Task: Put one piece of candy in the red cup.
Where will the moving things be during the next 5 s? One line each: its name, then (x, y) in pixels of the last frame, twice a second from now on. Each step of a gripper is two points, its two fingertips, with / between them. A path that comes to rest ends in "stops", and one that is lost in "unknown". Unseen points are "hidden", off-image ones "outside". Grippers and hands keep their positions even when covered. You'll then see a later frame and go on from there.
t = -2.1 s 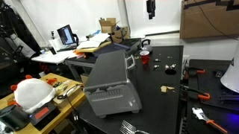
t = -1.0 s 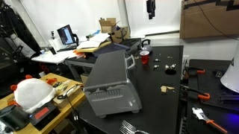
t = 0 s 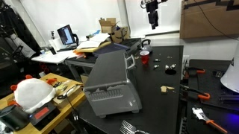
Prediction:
gripper: (156, 27)/(154, 29) (159, 32)/(156, 35) (160, 36)/(158, 40) (161, 40)/(159, 44) (163, 45)/(161, 49) (162, 48)/(161, 52) (162, 49)/(161, 54) (161, 49)/(161, 54) (161, 49)/(160, 54) (160, 50)/(159, 55) (159, 52)/(157, 56)

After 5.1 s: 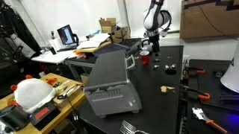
gripper: (158, 52)/(157, 56) (157, 51)/(155, 55) (159, 52)/(157, 56) (160, 54)/(158, 58) (160, 54)/(158, 58) (160, 56)/(158, 60) (160, 58)/(158, 62) (160, 58)/(158, 63) (158, 59)/(156, 63) (157, 59)/(156, 62) (157, 60)/(156, 61)

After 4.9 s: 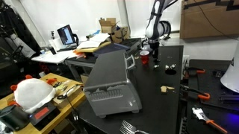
small wrapped candy: (157, 60) (157, 60) (159, 57) (159, 55) (152, 54) (146, 53) (145, 52) hidden hidden hidden hidden
gripper: (157, 60)/(156, 61) (157, 59)/(157, 61) (159, 57)/(159, 58) (159, 55)/(159, 56) (151, 54)/(151, 55) (147, 52)/(146, 53) (145, 51)/(144, 52) (145, 49)/(144, 50) (145, 47)/(144, 49) (145, 46)/(144, 47) (146, 44)/(143, 48)

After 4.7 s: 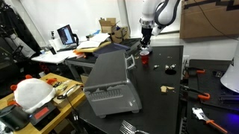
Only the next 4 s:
gripper: (145, 46)/(144, 47) (146, 42)/(142, 47) (148, 45)/(143, 51) (152, 52)/(147, 57) (153, 50)/(149, 55) (154, 45)/(149, 49) (156, 34)/(151, 37) (160, 25)/(155, 28) (160, 24)/(156, 27)

